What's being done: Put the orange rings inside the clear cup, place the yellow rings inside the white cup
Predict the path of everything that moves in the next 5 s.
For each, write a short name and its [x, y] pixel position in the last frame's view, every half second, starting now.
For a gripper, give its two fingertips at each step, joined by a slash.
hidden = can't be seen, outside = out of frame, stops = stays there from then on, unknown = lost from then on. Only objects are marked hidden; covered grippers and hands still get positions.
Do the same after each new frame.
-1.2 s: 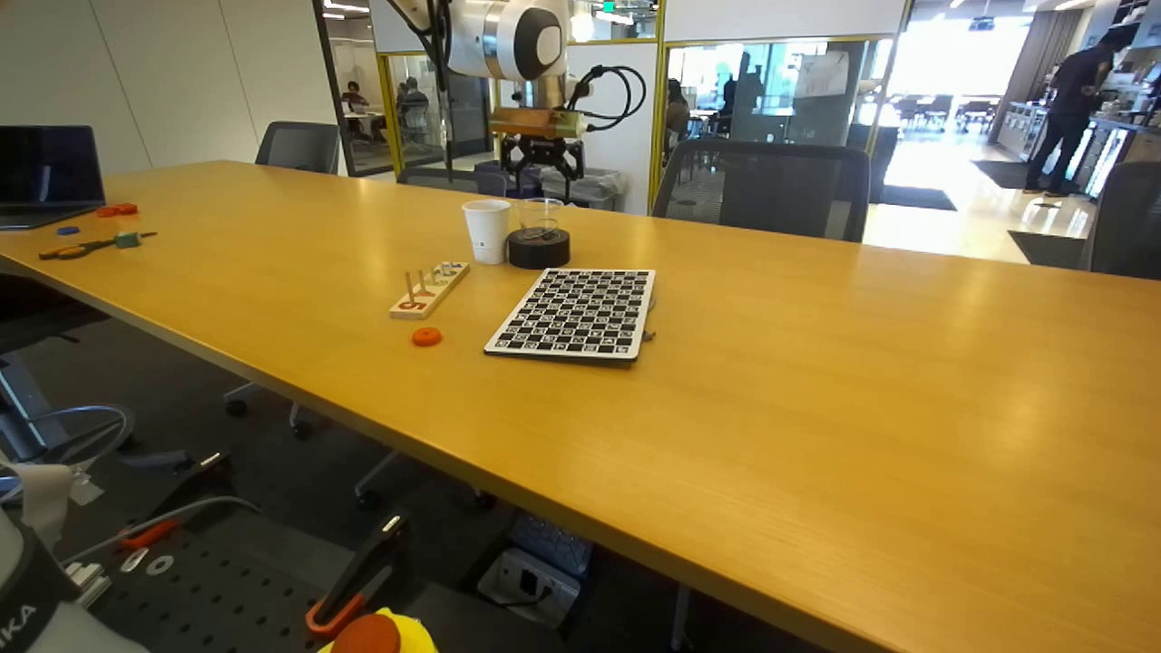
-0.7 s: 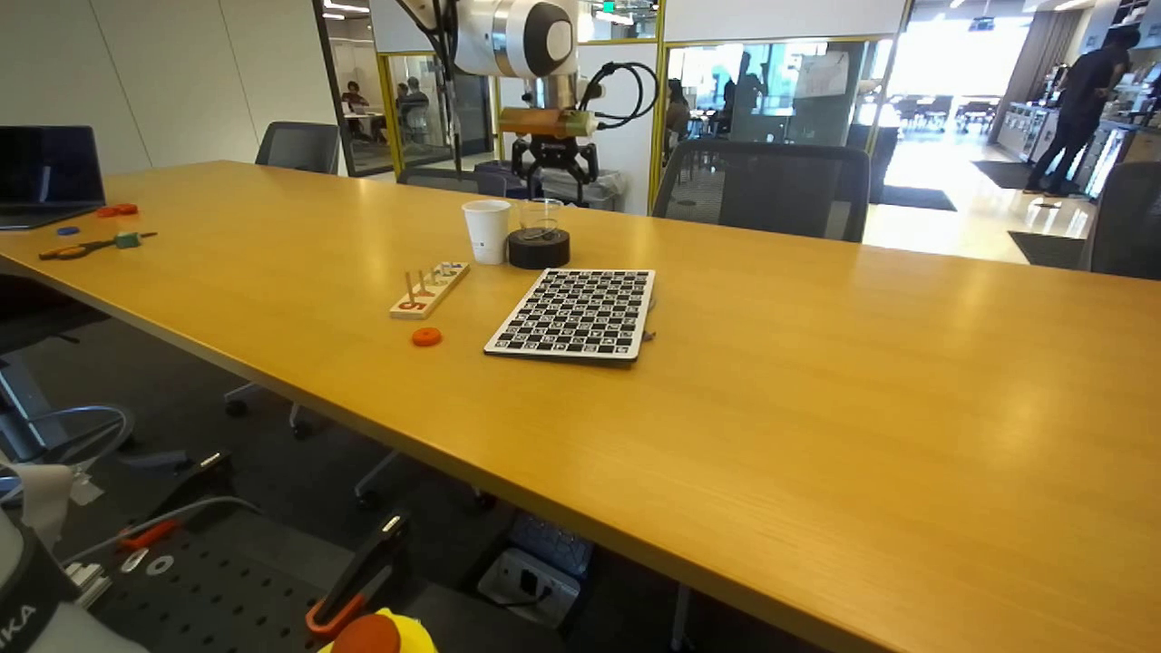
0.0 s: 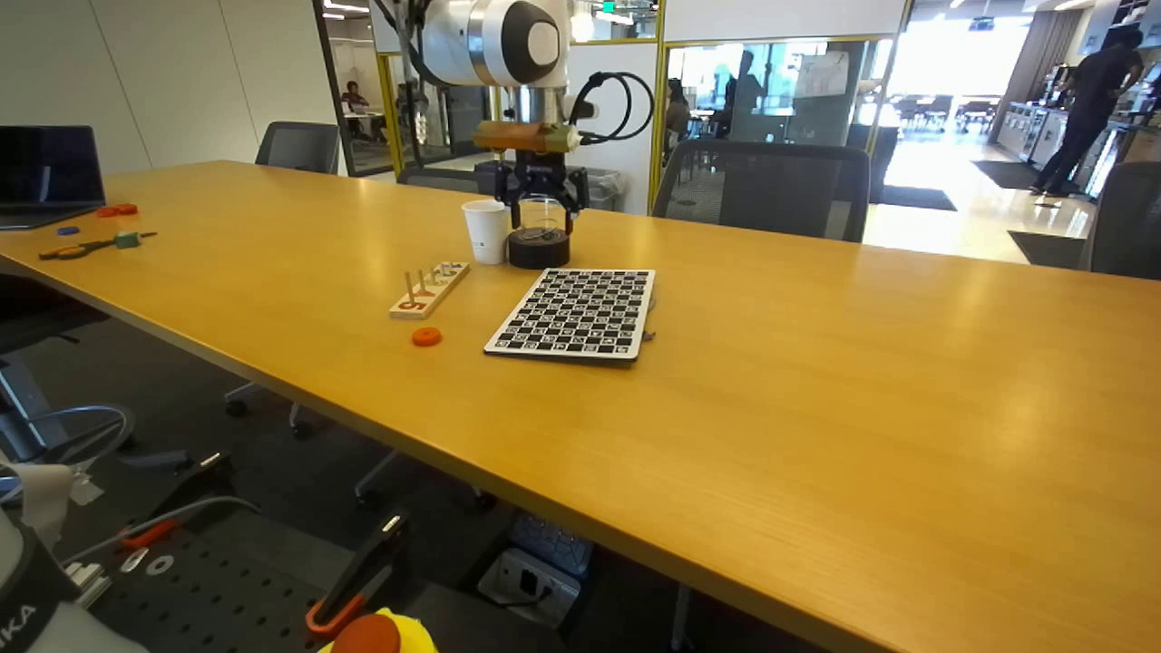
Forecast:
orange ring: [426, 337] [426, 337] [426, 337] [426, 337] [426, 337] [426, 337] [426, 337] [426, 337] [446, 309] [494, 243] [529, 193]
gripper: [568, 233]/[519, 229] [539, 271]/[486, 266] [497, 301]/[439, 297] [487, 311]/[427, 306] [470, 319]/[410, 315] [463, 330]/[403, 324] [454, 335]/[394, 327] [444, 339]/[407, 334] [456, 329]/[430, 326] [527, 234]/[502, 234] [543, 192]/[520, 193]

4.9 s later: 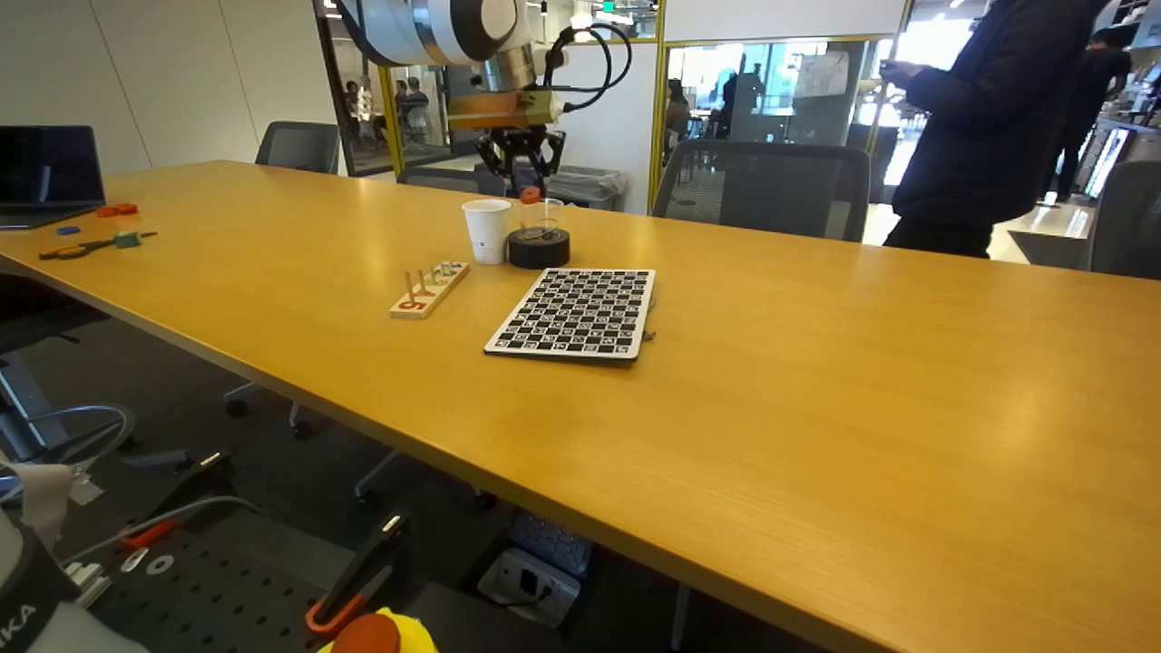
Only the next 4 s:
orange ring: [530, 194] [528, 189] [533, 187] [533, 205] [533, 224] [533, 236] stops
gripper: [543, 196]/[520, 197] [540, 188]/[519, 189] [545, 187]/[525, 188] [559, 194]/[524, 195] [580, 177]/[530, 180] [558, 155]/[499, 159] [511, 149]/[445, 154] [446, 141]/[378, 143] [373, 99]/[299, 106]

